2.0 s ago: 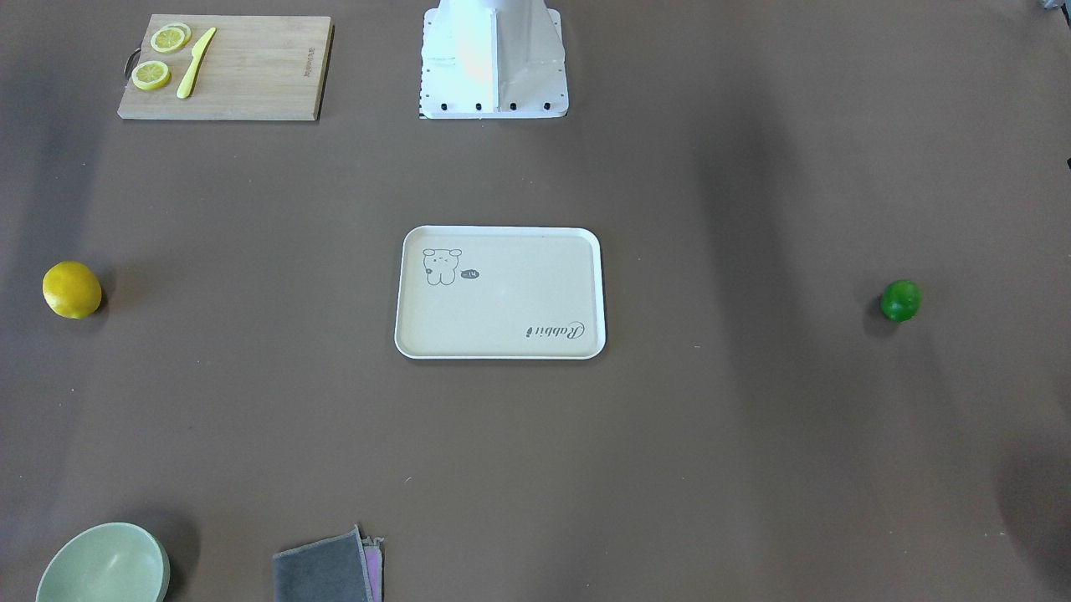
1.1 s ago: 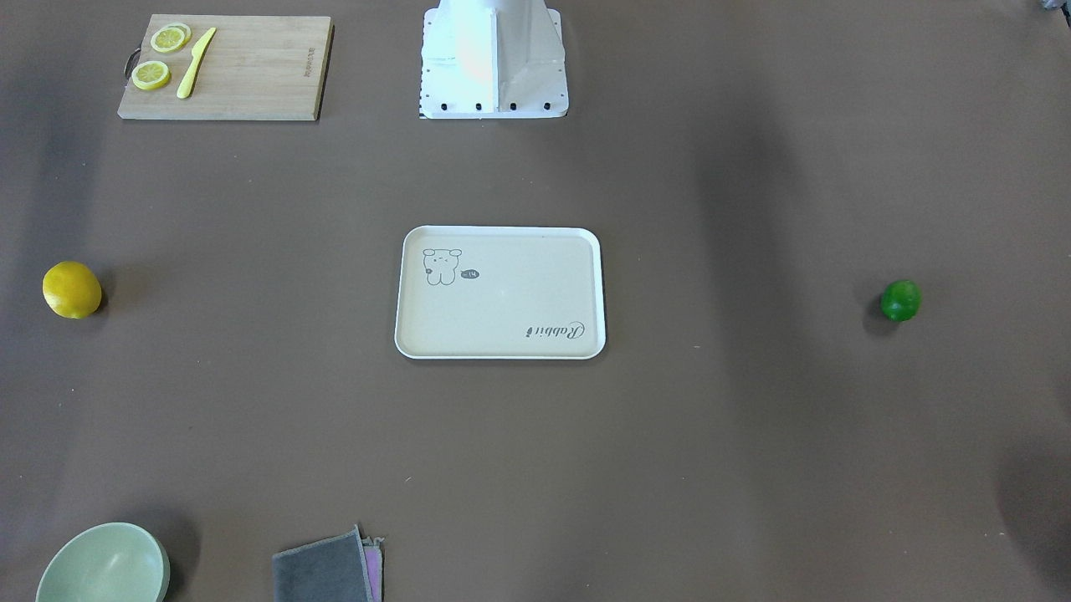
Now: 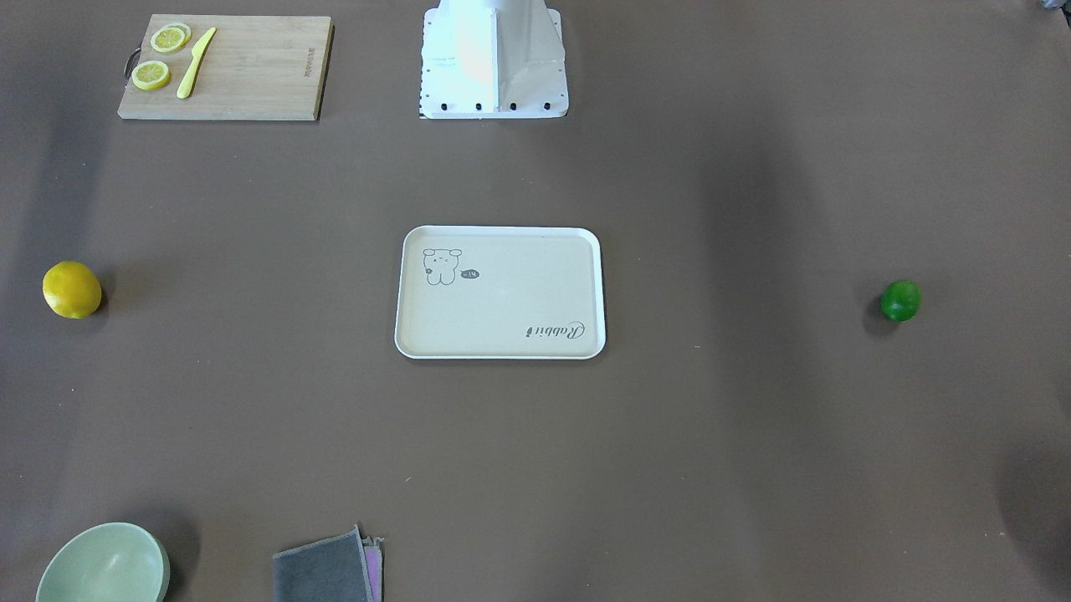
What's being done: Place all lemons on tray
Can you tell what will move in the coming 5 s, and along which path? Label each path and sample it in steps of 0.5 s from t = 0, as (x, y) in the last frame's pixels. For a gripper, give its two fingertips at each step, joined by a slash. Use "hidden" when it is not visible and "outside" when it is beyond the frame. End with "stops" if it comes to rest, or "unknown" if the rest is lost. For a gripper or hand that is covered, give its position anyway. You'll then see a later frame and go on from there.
green lime: (900, 299) (900, 299) (900, 299) (900, 299) (898, 299) (896, 299) (830, 298) (722, 297) (615, 295) (553, 294) (537, 293)
robot's left gripper: outside outside/(1015, 229) (1013, 313)/(950, 283) (942, 326)/(887, 299) (937, 315)/(885, 292) (920, 304)/(883, 286) (894, 302)/(868, 288) (811, 319)/(786, 304) (628, 305)/(604, 291) (570, 295)/(543, 281) (613, 304)/(564, 276)

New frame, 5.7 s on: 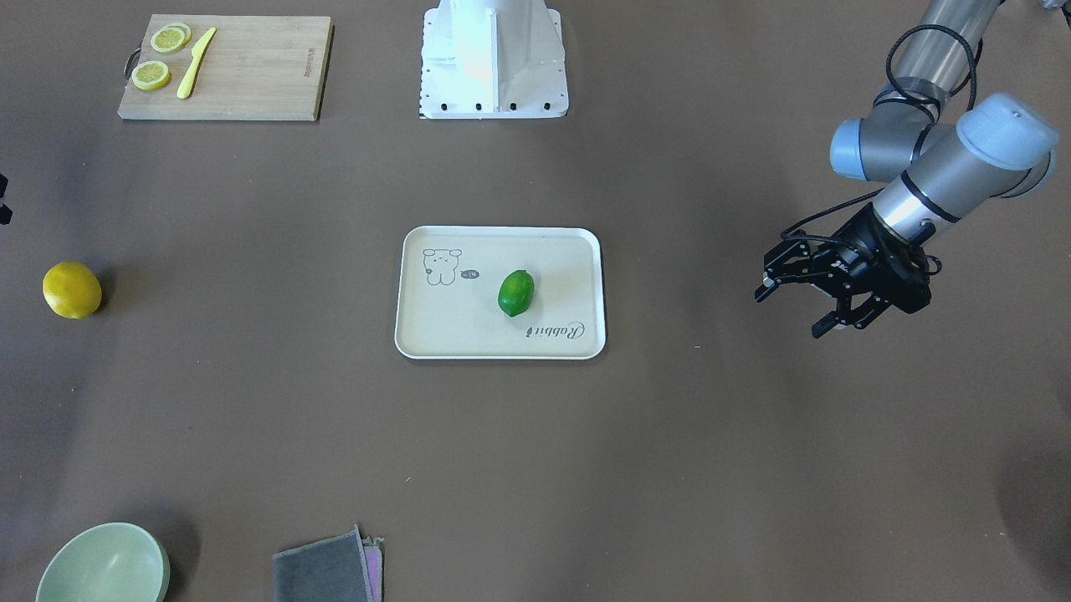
yellow lemon: (72, 289) (72, 289) (72, 289) (72, 289) (141, 286) (255, 281) (366, 276) (398, 275) (429, 275) (445, 274) (445, 274)
robot's left gripper: (810, 332)/(758, 299) (825, 331)/(773, 297) (825, 330)/(773, 296) (823, 329)/(771, 295) (818, 327)/(766, 292) (816, 324)/(764, 288) (822, 317)/(771, 282) (824, 314)/(774, 279) (826, 313)/(776, 279) (828, 313)/(777, 279) (898, 319)/(843, 285)
robot's right gripper: (7, 221)/outside (63, 270)/outside (100, 276)/(32, 290) (105, 279)/(38, 292) (102, 287)/(53, 296) (194, 304)/(151, 304) (398, 282)/(359, 269) (471, 259)/(433, 246) (467, 265)/(428, 254) (469, 264)/(411, 250) (406, 240)/(339, 233)

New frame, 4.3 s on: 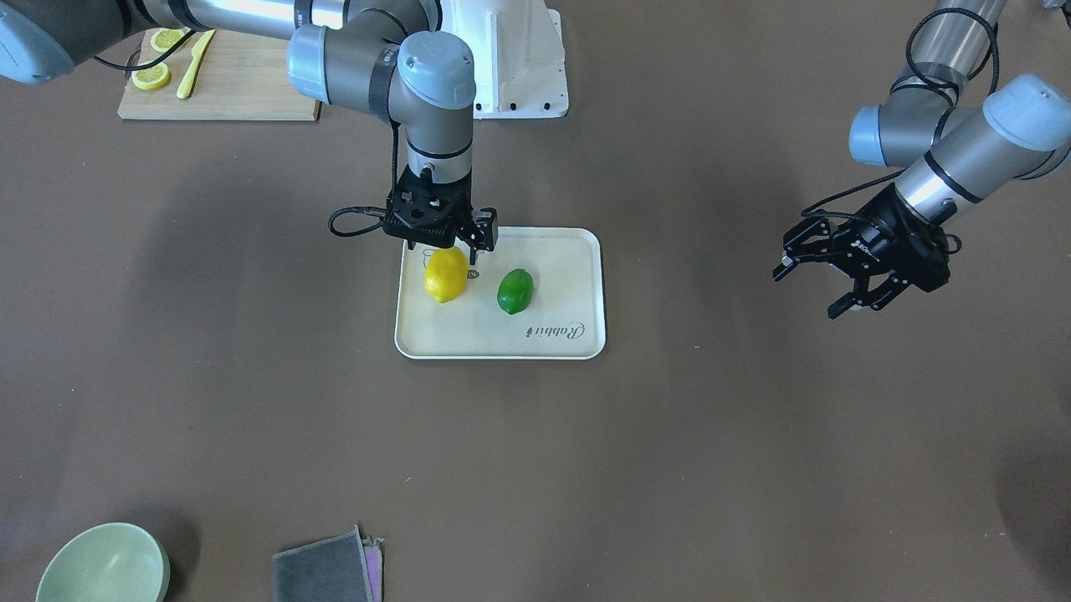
robot's left gripper: (827, 313)/(776, 279) (842, 315)/(791, 281) (988, 318)/(927, 285) outside outside outside outside stops
robot's right gripper: (473, 265)/(419, 252) (454, 259)/(394, 246) (310, 220)/(235, 221) (56, 174)/outside outside outside outside outside outside outside outside

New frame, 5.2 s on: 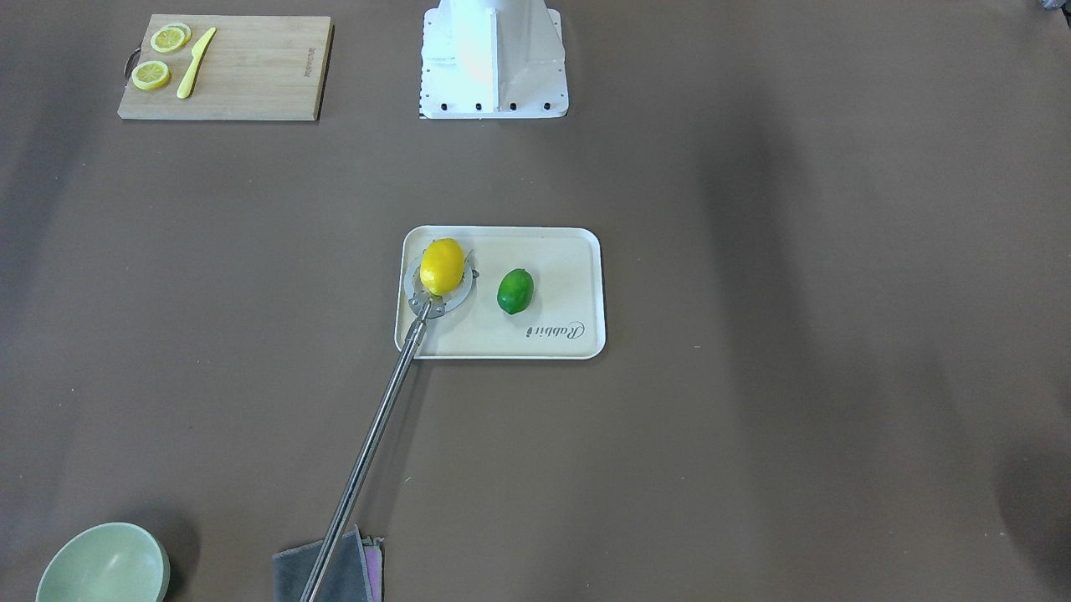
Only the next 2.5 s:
yellow lemon: (442, 266) (285, 279) (127, 292) (87, 297) stops
long metal grabber tool: (382, 425) (241, 426) (101, 428) (175, 428) (327, 428) (452, 428)

